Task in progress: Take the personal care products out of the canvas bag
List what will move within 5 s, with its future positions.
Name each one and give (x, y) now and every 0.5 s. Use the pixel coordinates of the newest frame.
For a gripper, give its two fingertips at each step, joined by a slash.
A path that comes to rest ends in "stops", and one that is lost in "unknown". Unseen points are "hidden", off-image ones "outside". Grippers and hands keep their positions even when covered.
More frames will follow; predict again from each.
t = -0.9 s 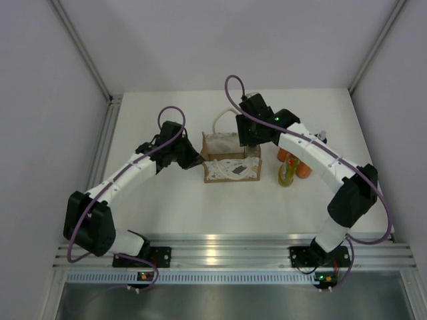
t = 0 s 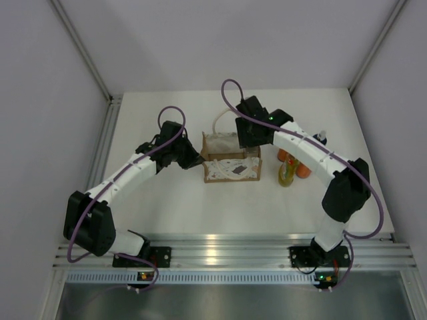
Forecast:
clear bottle with black label: (252, 152) (250, 153) (250, 153) (250, 153) (242, 142) (235, 131) (255, 169) (275, 193) (282, 191) stops
left gripper: (204, 159)/(203, 162) (204, 159)/(203, 162) (204, 159)/(203, 162) (204, 159)/(203, 162) (204, 158)/(203, 162) (207, 155)/(198, 165) (195, 130)/(208, 152) (181, 109)/(202, 135) (164, 107)/(183, 133) (158, 121)/(173, 151) (147, 130)/(161, 162)
right gripper: (244, 149)/(258, 149) (243, 154)/(258, 153) (242, 155)/(257, 153) (242, 154)/(257, 153) (238, 138)/(246, 142) (241, 122)/(244, 132) (260, 158)/(266, 167) (275, 185)/(283, 193) (276, 182)/(287, 189) (270, 182)/(286, 183) (289, 166)/(307, 169)

